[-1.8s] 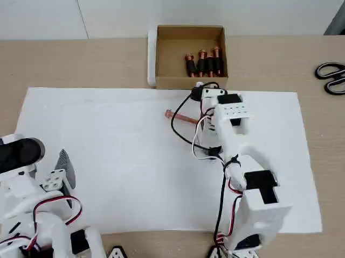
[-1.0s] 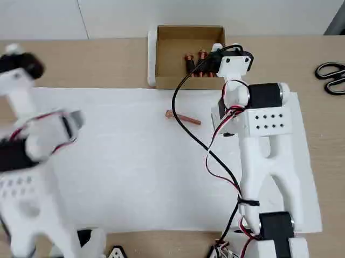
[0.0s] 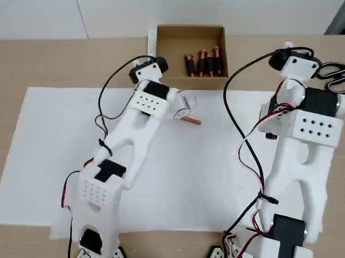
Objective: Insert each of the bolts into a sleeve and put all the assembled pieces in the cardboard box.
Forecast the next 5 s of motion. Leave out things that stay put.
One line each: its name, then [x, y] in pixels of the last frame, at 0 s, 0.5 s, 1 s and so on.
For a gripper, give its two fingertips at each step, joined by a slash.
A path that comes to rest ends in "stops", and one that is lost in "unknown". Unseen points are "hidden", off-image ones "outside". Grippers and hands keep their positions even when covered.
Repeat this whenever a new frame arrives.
copper bolt: [183, 118] [183, 118] [180, 118] [166, 117] [155, 124] [153, 128] [153, 130] [148, 128] [136, 119] [123, 111] [114, 108]
black sleeve: [272, 133] [272, 133] [271, 134] [271, 134] [270, 136] [270, 137] [270, 139] [270, 139] [272, 139] [274, 139] [271, 143]
left gripper: [165, 117]/[184, 104] [166, 119]/[183, 104] [171, 115]/[180, 109] [163, 110]/[170, 110] [153, 119]/[163, 125] [151, 123]/[161, 130] [151, 125]/[159, 131] [146, 123]/[153, 128] [133, 114]/[141, 118] [120, 106]/[128, 108] [110, 105]/[120, 108]
right gripper: [266, 130]/[278, 132] [266, 130]/[278, 132] [265, 130]/[278, 133] [265, 131]/[278, 133] [264, 133]/[277, 135] [264, 134]/[276, 136] [264, 135]/[276, 137] [264, 137]/[277, 139] [265, 138]/[278, 141] [266, 140]/[280, 142] [263, 144]/[278, 147]

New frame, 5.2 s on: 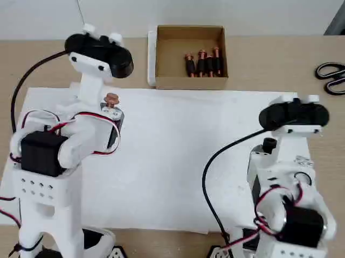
copper bolt: [112, 108] [112, 110] [111, 108] [118, 109] [132, 100] [154, 93] [181, 110] [185, 115] [186, 116] [187, 115] [189, 116]
black sleeve: [269, 146] [270, 144] [261, 139] [230, 142] [190, 153] [189, 154] [192, 153] stops
left gripper: [107, 108]/[117, 110] [107, 109]/[118, 112] [106, 108]/[117, 110] [112, 109]/[124, 111] [126, 100]/[138, 101] [148, 93]/[160, 92] [175, 110]/[187, 110] [179, 115]/[191, 115] [180, 115]/[192, 116] stops
right gripper: [261, 146]/[275, 149] [262, 145]/[277, 146] [252, 137]/[267, 137] [222, 141]/[236, 138] [184, 155]/[196, 149] [183, 156]/[195, 150] [185, 155]/[198, 149] stops

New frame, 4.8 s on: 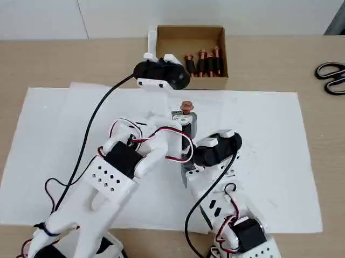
copper bolt: [187, 115] [193, 117] [192, 118] [187, 115] [189, 117] [191, 119] [192, 125] [193, 131] [192, 136] [191, 140] hidden
left gripper: [181, 114]/[192, 115] [187, 116]/[198, 117] [186, 116]/[197, 118] [181, 114]/[192, 115] [183, 116]/[195, 117] [185, 118]/[196, 119] [187, 123]/[198, 126] [187, 129]/[198, 132] [186, 135]/[197, 138] [183, 138]/[196, 141] [176, 137]/[195, 140]

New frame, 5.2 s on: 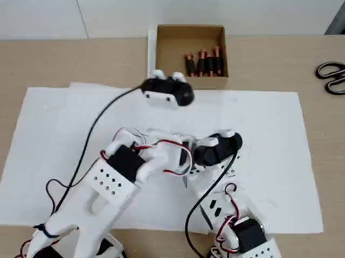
copper bolt: hidden [193, 153] [197, 147] [220, 95] hidden hidden hidden hidden hidden hidden [175, 63]
black sleeve: [192, 155] [192, 155] [197, 152] [220, 101] hidden hidden hidden hidden hidden hidden [175, 64]
left gripper: [174, 137]/[194, 139] [161, 131]/[196, 135] [109, 112]/[146, 108] [68, 137]/[103, 127] [51, 147]/[85, 136] [50, 147]/[85, 136] [49, 148]/[84, 137] [49, 149]/[85, 138] [50, 150]/[85, 138] [51, 150]/[86, 139] [42, 141]/[80, 133]
right gripper: [185, 156]/[198, 150] [185, 156]/[198, 151] [190, 150]/[203, 147] [213, 101]/[227, 97] [211, 76]/[225, 72] [194, 67]/[206, 64] [176, 59]/[186, 56] [171, 60]/[181, 57] [170, 63]/[180, 59] [168, 66]/[180, 62] [191, 33]/[211, 30]

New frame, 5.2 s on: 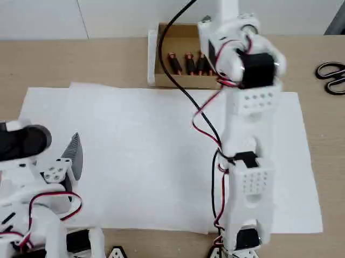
copper bolt: [175, 63] [169, 64] [167, 65] stops
black sleeve: [175, 64] [170, 66] [168, 67] stops
left gripper: [37, 139]/[77, 132] [29, 155]/[73, 146] [30, 163]/[74, 153] [37, 163]/[79, 153] [48, 157]/[85, 149] [62, 157]/[93, 151] [72, 166]/[101, 161] [75, 171]/[103, 166] stops
right gripper: [206, 18]/[229, 16] [250, 4]/[294, 5] [265, 87]/[300, 86] [258, 128]/[282, 125] [238, 141]/[254, 138] [227, 154]/[239, 151] [223, 160]/[235, 158] stops

